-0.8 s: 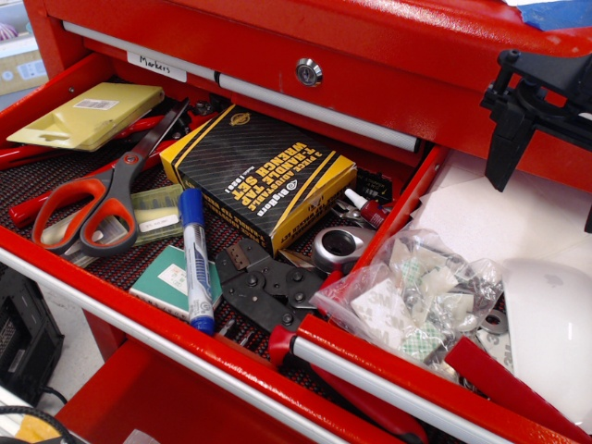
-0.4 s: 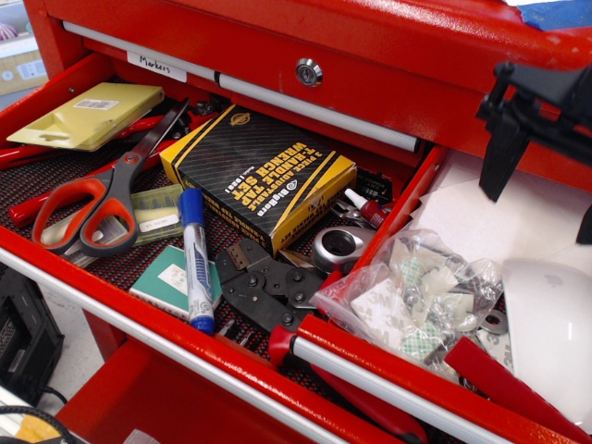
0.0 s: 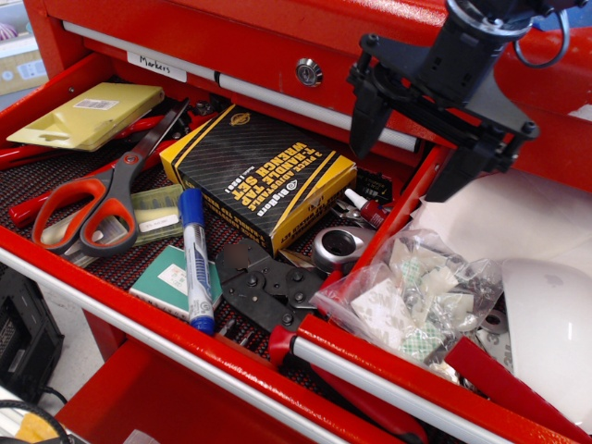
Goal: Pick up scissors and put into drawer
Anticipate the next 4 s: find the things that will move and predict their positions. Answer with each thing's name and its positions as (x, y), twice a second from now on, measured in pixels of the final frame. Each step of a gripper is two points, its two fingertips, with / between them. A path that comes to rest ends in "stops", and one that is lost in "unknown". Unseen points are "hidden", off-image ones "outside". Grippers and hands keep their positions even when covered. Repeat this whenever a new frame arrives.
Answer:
grey and orange scissors: (108, 190) (108, 190) (108, 190) (107, 190) (106, 190) (108, 190) (108, 194) (98, 146) (119, 127)
black robot gripper: (358, 155)/(432, 201) (206, 140)/(269, 179) (133, 154)/(185, 188) (96, 166)/(145, 197) (94, 172)/(143, 200) (105, 173)/(143, 195) (109, 177)/(137, 190) (109, 131)/(144, 143) (133, 105)/(177, 118)

